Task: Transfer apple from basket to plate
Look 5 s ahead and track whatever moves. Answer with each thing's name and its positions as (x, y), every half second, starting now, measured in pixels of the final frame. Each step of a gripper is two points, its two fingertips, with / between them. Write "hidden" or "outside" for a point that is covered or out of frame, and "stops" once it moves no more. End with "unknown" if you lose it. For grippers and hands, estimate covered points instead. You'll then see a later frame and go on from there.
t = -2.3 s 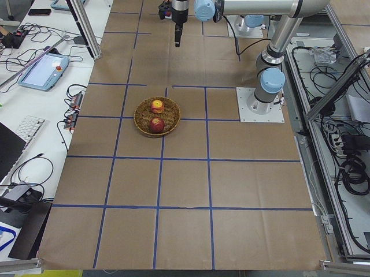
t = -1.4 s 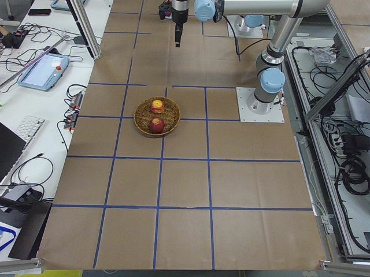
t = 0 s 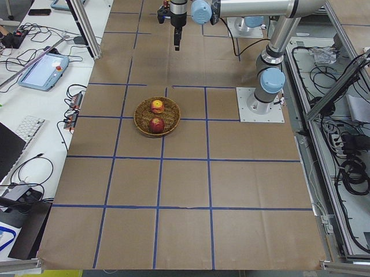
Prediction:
red-yellow apple: (157, 107) (157, 107) (157, 107) (157, 107) (157, 107) (156, 103) (155, 96) (154, 90) (160, 75) (167, 58) (169, 54)
robot's left gripper: (177, 51)/(179, 41) (167, 63)/(170, 53) (155, 88)/(160, 77) (154, 105)/(158, 93) (155, 111)/(159, 99) (155, 114)/(159, 102) (155, 114)/(158, 106) (151, 98)/(153, 91) (161, 68)/(164, 63) (168, 57)/(170, 52) (167, 58)/(170, 52)

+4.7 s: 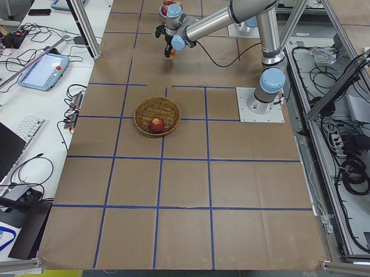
robot's left gripper: (168, 57)/(170, 52) (167, 58)/(170, 52) (165, 58)/(170, 50) (156, 49)/(160, 40) (159, 48)/(162, 38) (171, 47)/(172, 36) stops
robot's right gripper: outside outside outside outside outside (172, 2)/outside (166, 23)/(169, 15) (166, 44)/(168, 35) (168, 54)/(168, 46) (170, 57)/(170, 49) (169, 57)/(169, 50)

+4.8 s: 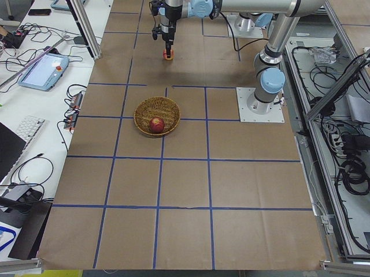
red-yellow apple: (168, 54) (167, 50) (164, 30) hidden hidden hidden hidden hidden hidden hidden hidden
robot's right gripper: (169, 57)/(170, 49) (167, 54)/(168, 49) (164, 35)/(164, 30) outside outside outside outside outside outside outside outside

